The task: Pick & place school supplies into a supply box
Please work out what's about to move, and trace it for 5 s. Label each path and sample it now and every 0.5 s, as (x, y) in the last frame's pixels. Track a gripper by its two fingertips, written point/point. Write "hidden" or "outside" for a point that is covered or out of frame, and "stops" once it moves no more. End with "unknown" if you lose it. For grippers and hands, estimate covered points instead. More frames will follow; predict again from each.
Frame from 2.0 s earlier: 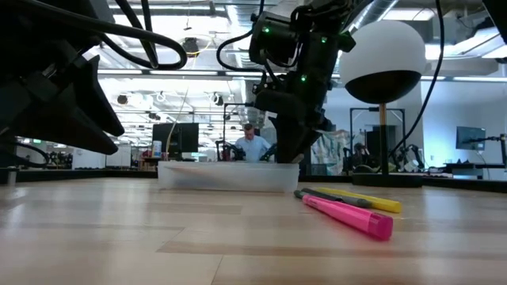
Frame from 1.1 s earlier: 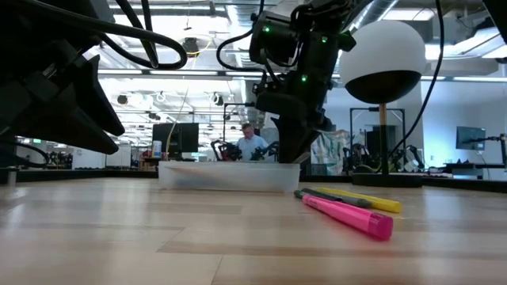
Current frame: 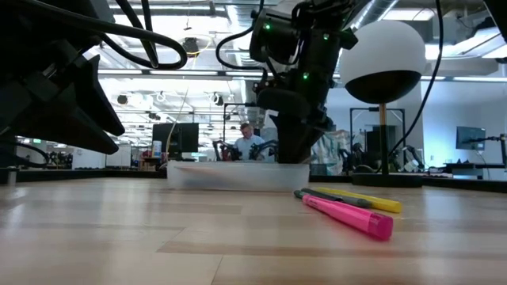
translucent plastic supply box: (238, 177) (247, 177) (247, 177) (247, 177) (247, 177) (248, 177) (253, 177) stops
light gray pen: (277, 171) (287, 170) (287, 170) (287, 170) (287, 170) (289, 170) (298, 168) (275, 153) hidden hidden hidden
robot's right gripper: (282, 166)/(291, 166) (279, 161)/(287, 161) (292, 165)/(300, 164) (293, 165)/(300, 165) (299, 167)/(306, 166) (302, 167)/(307, 167) (303, 166)/(303, 166) (280, 153)/(280, 153) (265, 148)/(269, 147) (329, 147)/(331, 141) (413, 137)/(401, 133)

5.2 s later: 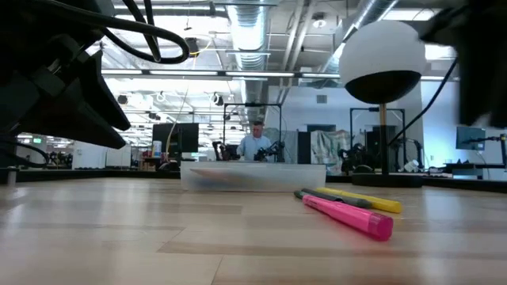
robot's left gripper: (127, 128)/(121, 144) (161, 131)/(158, 147) (159, 161)/(153, 177) (159, 161)/(152, 177) (152, 168)/(145, 184) (107, 169)/(97, 185) (50, 168)/(30, 185) (20, 165)/outside (60, 152)/(41, 167) (201, 138)/(191, 154) (308, 140)/(292, 153)
robot's right gripper: (495, 126)/(469, 125) outside outside outside outside (371, 153)/(371, 153) (265, 135)/(265, 135) (259, 147)/(261, 144) (287, 89)/(285, 87) (398, 42)/(384, 47) outside

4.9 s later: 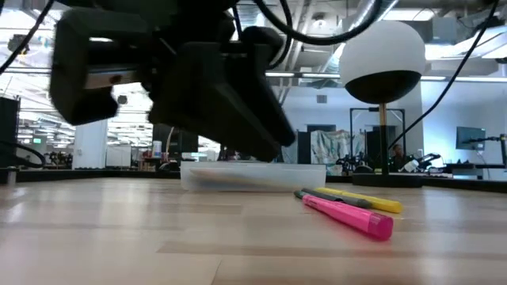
pink highlighter: (349, 216) (349, 216) (364, 209) (363, 209) (362, 209) (361, 209) (355, 210) (330, 210) (298, 210) (271, 176) (244, 137)
robot's left gripper: (296, 141)/(281, 155) (352, 153)/(337, 165) (357, 200)/(347, 216) (316, 230)/(313, 238) (285, 253)/(281, 260) (286, 253)/(283, 257) (287, 245)/(285, 249) (249, 253)/(244, 257) (214, 254)/(210, 257) (189, 202)/(185, 204) (206, 143)/(204, 145)

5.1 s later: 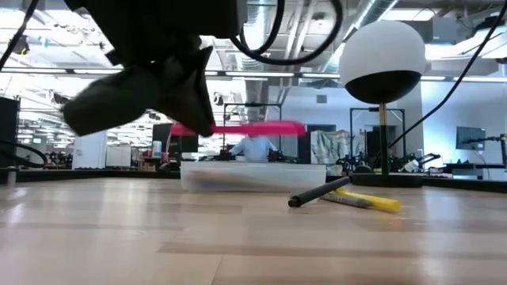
pink highlighter: (238, 129) (237, 142) (235, 153) hidden hidden hidden hidden hidden hidden hidden hidden
black pen: (319, 192) (319, 192) (319, 192) (319, 192) (319, 192) (319, 192) (322, 192) (338, 192) (330, 180) (309, 165) (285, 149)
yellow highlighter: (366, 200) (366, 200) (366, 200) (366, 200) (366, 200) (366, 200) (375, 201) (419, 203) (412, 203) stops
gray marker: (346, 200) (346, 200) (346, 200) (346, 200) (346, 200) (346, 200) (350, 200) (369, 199) stops
robot's left gripper: (210, 131)/(209, 133) (220, 118)/(219, 121) (218, 147)/(218, 152) (227, 124)/(225, 135) (164, 72)/(155, 85) outside (51, 1)/(22, 4) (65, 31)/(43, 40) (65, 31)/(43, 40) (65, 30)/(44, 40) (72, 24)/(52, 32)
robot's right gripper: outside outside outside outside/(480, 8) (375, 133)/(364, 124) (330, 145)/(319, 140) (330, 204)/(317, 196) (327, 205)/(324, 203) (315, 187)/(313, 186) (308, 168)/(307, 166) (276, 137)/(276, 135)

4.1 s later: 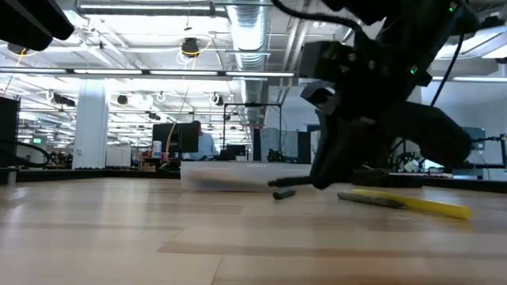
black pen: (328, 178) (304, 162) (280, 146) (259, 133) (257, 134) (256, 134) hidden hidden hidden hidden (242, 177)
dark green marker: (284, 194) (284, 194) (284, 194) (284, 194) (284, 194) (284, 194) (284, 194) (284, 194) (289, 194) (295, 194) (301, 195)
robot's left gripper: (65, 31)/(43, 40) (65, 30)/(44, 39) (72, 24)/(52, 32) (72, 24)/(52, 32) (71, 24)/(52, 32) (71, 24)/(51, 32) (71, 24)/(51, 32) (72, 23)/(52, 32) (73, 22)/(53, 31) (144, 7)/(140, 18) (205, 107)/(207, 121)
robot's right gripper: (315, 184)/(314, 183) (303, 161)/(303, 160) (269, 139)/(269, 137) (245, 134)/(245, 132) (244, 135)/(244, 132) (243, 135)/(244, 133) (242, 136)/(243, 133) (242, 138)/(243, 133) (258, 128)/(257, 119) (371, 118)/(363, 115) (387, 164)/(388, 161)

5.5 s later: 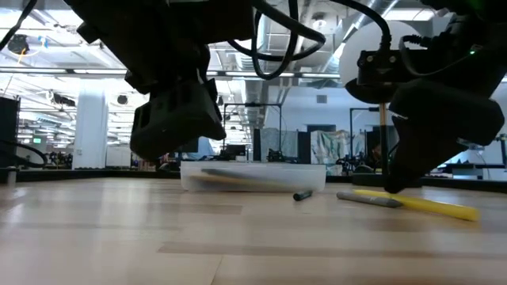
yellow highlighter: (417, 204) (417, 204) (417, 204) (435, 203) (449, 202) (458, 203) (472, 204) (483, 205) (501, 208) (505, 209) (505, 210)
gray marker: (369, 199) (369, 199) (369, 199) (363, 199) (354, 200) (343, 200) stops
robot's left gripper: (218, 119)/(221, 134) (217, 126)/(218, 141) (239, 134)/(237, 152) (240, 134)/(238, 152) (239, 135)/(237, 153) (232, 149)/(228, 168) (284, 163)/(289, 177) (325, 193)/(332, 204) (317, 200)/(323, 215) (231, 210)/(226, 232) (213, 203)/(205, 227)
robot's right gripper: (392, 192)/(395, 187) (389, 187)/(392, 182) (395, 181)/(398, 177) (410, 206)/(415, 203) (470, 227)/(469, 223) (501, 234)/(496, 230) outside outside outside outside outside

